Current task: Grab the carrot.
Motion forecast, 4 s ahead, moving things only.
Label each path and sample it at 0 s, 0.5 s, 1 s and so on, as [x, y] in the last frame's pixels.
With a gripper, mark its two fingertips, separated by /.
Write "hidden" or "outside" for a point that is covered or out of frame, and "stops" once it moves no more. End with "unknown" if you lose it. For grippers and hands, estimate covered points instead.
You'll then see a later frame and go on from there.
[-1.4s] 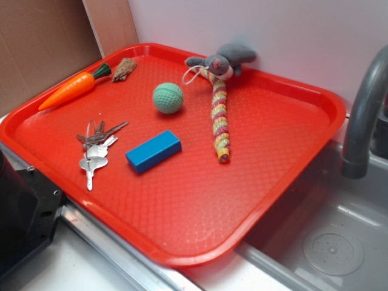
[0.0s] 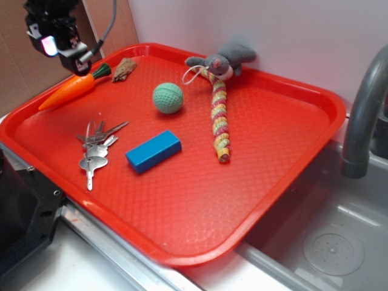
orange toy carrot: [75, 87] [75, 87] [75, 87] [76, 87] [77, 88] [78, 88] [79, 89] [83, 91] [90, 94]
robot's right gripper: [60, 55]/[85, 71] [49, 69]/[72, 86] [51, 95]/[72, 113] [60, 95]/[79, 112] [63, 102]/[83, 118] [55, 108]/[80, 123] [54, 104]/[79, 117] [64, 89]/[89, 97] [91, 89]/[119, 99]

